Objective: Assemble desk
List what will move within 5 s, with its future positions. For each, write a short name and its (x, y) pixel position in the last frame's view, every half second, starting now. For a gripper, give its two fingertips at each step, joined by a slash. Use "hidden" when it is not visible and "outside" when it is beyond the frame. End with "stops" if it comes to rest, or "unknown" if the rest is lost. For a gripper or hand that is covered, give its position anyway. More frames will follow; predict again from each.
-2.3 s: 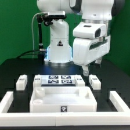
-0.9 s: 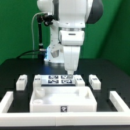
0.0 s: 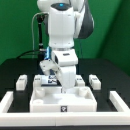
white desk top: (63, 99) (65, 99) (67, 99) (67, 99) (78, 102) (84, 104) (86, 104) stops
gripper: (64, 93)/(59, 86) (63, 93)/(61, 89) (62, 91)/(61, 91) (62, 91)/(61, 91) (74, 94)/(73, 93) (82, 95)/(82, 95) (82, 97)/(81, 93) (83, 99)/(80, 91) (83, 99)/(80, 91) (87, 88)/(88, 82) (91, 84)/(101, 79)

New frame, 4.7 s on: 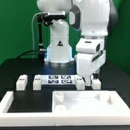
white desk leg: (95, 82) (95, 82) (95, 82) (95, 82) (95, 82) (95, 82) (95, 82) (95, 82) (94, 82) (94, 79) (96, 67)
gripper: (90, 84)/(97, 79) (91, 83)/(102, 79) (92, 82)/(108, 79) (92, 80)/(109, 78) (93, 79)/(109, 77) (89, 83)/(105, 81) (89, 85)/(105, 84) (90, 86)/(104, 84) (94, 85)/(100, 85) (93, 85)/(100, 84) (94, 68)/(101, 67)

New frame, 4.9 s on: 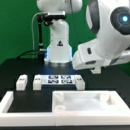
white desk leg: (95, 67) (99, 66) (102, 65) (103, 55) (107, 59) (111, 66) (114, 73) (114, 77) (114, 80) (115, 82) (117, 84)
gripper: (94, 68)/(101, 67) (96, 69)/(104, 68) (100, 58)/(108, 56) (99, 39)/(108, 39) (100, 37)/(109, 37) (105, 47)/(114, 47) (108, 54)/(116, 55) (110, 54)/(118, 55) (110, 60)/(118, 60) (111, 64)/(118, 64) (116, 67)/(123, 67)

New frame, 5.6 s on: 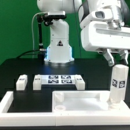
white desk leg: (119, 86) (117, 86) (116, 86) (115, 88) (116, 90) (115, 91) (115, 92) stops
gripper: (116, 65)/(123, 65) (113, 66)/(120, 66) (113, 66)/(121, 66) (111, 68)/(119, 68) (113, 70)/(121, 71) (113, 72)/(120, 72) (113, 73)/(120, 73) (108, 73)/(125, 73) (107, 73)/(124, 73) (110, 75)/(128, 72) (107, 79)/(126, 76)

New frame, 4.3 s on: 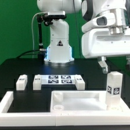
gripper: (109, 72)/(127, 71) (107, 77)/(126, 74) (106, 80)/(125, 77) (111, 78)/(121, 78) (111, 79)/(122, 80) (112, 79)/(119, 81) (111, 78)/(123, 81) (106, 79)/(128, 80) (108, 81)/outside (111, 81)/(124, 79) (112, 80)/(122, 81)

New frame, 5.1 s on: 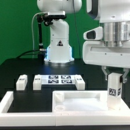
gripper: (112, 80)/(122, 82) (117, 80)/(123, 83) (116, 79)/(126, 84) (111, 80)/outside (107, 83)/outside (112, 83)/(123, 83) (112, 83)/(121, 84) (112, 82)/(118, 85) (107, 82)/(128, 83) (105, 82)/(128, 80) (108, 83)/(127, 81)

